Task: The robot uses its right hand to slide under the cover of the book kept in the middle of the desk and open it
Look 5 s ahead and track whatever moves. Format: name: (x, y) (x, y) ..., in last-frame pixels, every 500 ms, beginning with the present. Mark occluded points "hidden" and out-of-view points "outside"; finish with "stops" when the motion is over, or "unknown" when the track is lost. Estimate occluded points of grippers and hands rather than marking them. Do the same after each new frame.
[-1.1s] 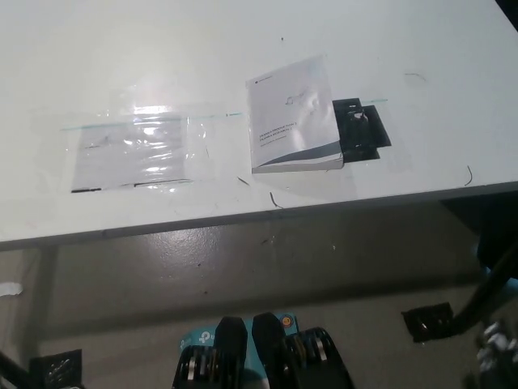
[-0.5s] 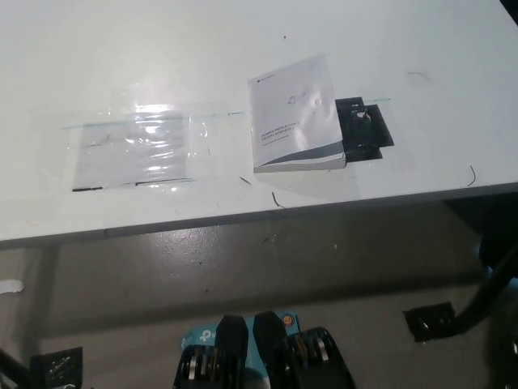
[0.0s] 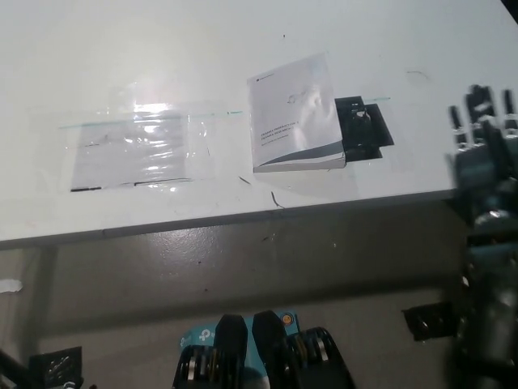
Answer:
white paperback book: (295, 116) (296, 116) (295, 116) (295, 116) (294, 115) (292, 110) (278, 107) (263, 110) (265, 110) (267, 110) (258, 116)
right black robot hand: (477, 88) (377, 92) (366, 98) (352, 109) (328, 112) (284, 95) (245, 93) (232, 123) (215, 123) (199, 116) (208, 156)

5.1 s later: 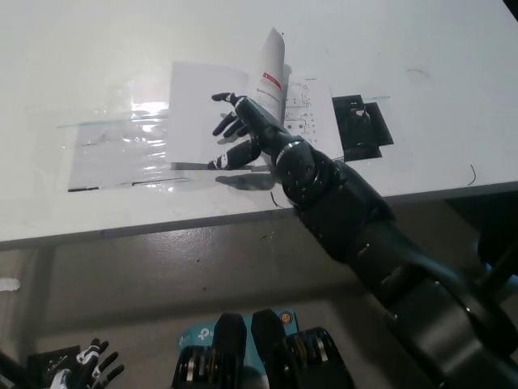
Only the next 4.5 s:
right black robot hand: (210, 165) (205, 142) (227, 95) (323, 84) (404, 116) hidden (481, 318) (456, 331) (443, 325) (439, 325)

